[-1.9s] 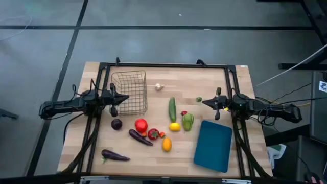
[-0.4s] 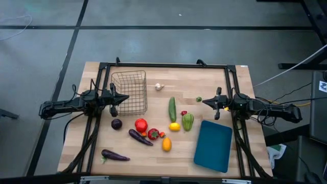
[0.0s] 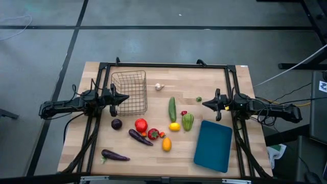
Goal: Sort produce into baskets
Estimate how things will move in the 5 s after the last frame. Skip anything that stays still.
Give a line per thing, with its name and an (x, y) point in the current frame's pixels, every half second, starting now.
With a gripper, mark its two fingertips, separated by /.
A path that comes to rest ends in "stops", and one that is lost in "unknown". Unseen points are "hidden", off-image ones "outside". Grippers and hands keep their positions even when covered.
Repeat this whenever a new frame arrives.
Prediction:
robot's right gripper: (202, 104)/(202, 104) (202, 103)/(202, 103) (202, 99)/(204, 94) (203, 96)/(206, 89) (201, 95)/(205, 88) (199, 99)/(203, 92) (199, 101)/(202, 94) (197, 102)/(200, 95) (197, 101)/(199, 98) (196, 103)/(197, 100) (203, 124)/(202, 121)

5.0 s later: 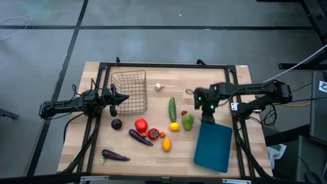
robot's right gripper: (203, 124)/(202, 121) (208, 132)/(207, 129) (208, 134)/(207, 128) (205, 136)/(205, 128) (196, 133)/(198, 125) (187, 121)/(192, 116) (186, 118)/(191, 113) (180, 111)/(185, 106) (180, 114)/(185, 109) (182, 114)/(185, 111) (184, 113)/(186, 110)

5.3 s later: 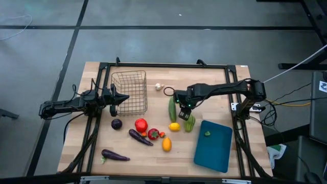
robot's left gripper: (129, 97)/(129, 97) (129, 97)/(129, 97) (129, 97)/(129, 97) (129, 97)/(129, 97) (128, 94)/(129, 98) (126, 100)/(124, 105) (136, 113)/(133, 119) (148, 135)/(145, 141) (141, 140)/(139, 145) stops
robot's right gripper: (184, 113)/(186, 109) (196, 128)/(197, 123) (208, 141)/(207, 136) (213, 141)/(213, 135) (213, 141)/(213, 131) (213, 141)/(213, 131) (213, 141)/(213, 131) (213, 141)/(213, 131) (209, 143)/(208, 132) (206, 145)/(205, 133) (205, 145)/(204, 134)

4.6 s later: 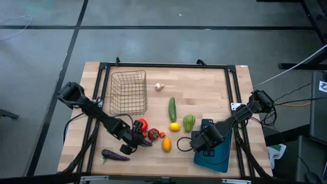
slender purple eggplant: (139, 138) (141, 139) (142, 140) (145, 141) (156, 137) (165, 130) (171, 128) (177, 129) (183, 129) (202, 138) (214, 150)
robot's left gripper: (142, 138)/(139, 143) (142, 139)/(140, 143) (143, 140)/(141, 144) (148, 143)/(147, 147) (160, 136)/(159, 141) (167, 126)/(167, 131) (169, 126)/(169, 130) (169, 127)/(169, 131) stops
robot's right gripper: (205, 145)/(205, 134) (204, 145)/(204, 134) (197, 146)/(195, 134) (191, 138)/(190, 127) (183, 137)/(181, 126) (175, 133)/(173, 122) (173, 131)/(171, 122) (173, 129)/(172, 125) (187, 131)/(186, 127) (205, 139)/(204, 135) (217, 152)/(217, 148)

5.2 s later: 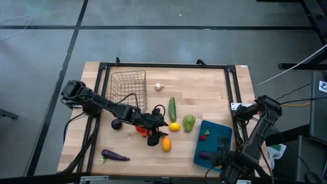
purple eggplant: (114, 156) (114, 156) (114, 156) (114, 156) hidden hidden hidden hidden (150, 134) (159, 130) (162, 130)
robot's left gripper: (168, 127)/(168, 135) (162, 138)/(159, 146) (137, 151)/(134, 159) (125, 155)/(122, 163) (123, 155)/(121, 163) (123, 152)/(120, 160) (124, 152)/(123, 155) (140, 148)/(138, 151) (159, 133)/(158, 137) (166, 130)/(166, 134) (170, 131)/(169, 135)
robot's right gripper: (216, 159)/(216, 155) (213, 158)/(213, 154) (212, 161)/(212, 151) (212, 161)/(212, 151) (212, 162)/(211, 152) (210, 165)/(209, 155) (205, 161)/(205, 150) (198, 151)/(197, 141) (192, 141)/(190, 131) (176, 133)/(175, 124) (171, 137)/(169, 127)

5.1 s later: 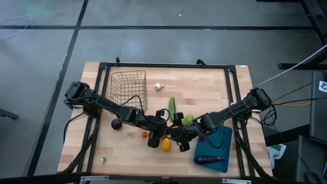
small red radish: (203, 137) (203, 137) (203, 137) (203, 137) hidden (207, 139) (208, 139) (211, 141) (211, 141) (208, 140) (203, 137)
slender purple eggplant: (209, 159) (209, 159) (209, 159) (209, 159) (212, 160) (217, 162) (219, 162) hidden hidden hidden (209, 161)
purple eggplant: (163, 130) hidden hidden (185, 136) (200, 145) (211, 152) (213, 154) (218, 156) (222, 158) (217, 156) (211, 152)
teal plastic tray: (213, 146) (213, 146) (213, 146) (213, 146) (215, 146) (219, 146) (221, 147) (224, 147) (224, 147) (220, 147) (214, 147)
robot's right gripper: (171, 137)/(169, 128) (170, 134)/(169, 131) (172, 133)/(171, 131) (185, 137)/(185, 135) (202, 149)/(202, 146) (214, 156)/(214, 153) (217, 158)/(217, 155) (221, 159)/(221, 157) (227, 161)/(227, 158) (219, 160)/(219, 158) (210, 153)/(210, 151)

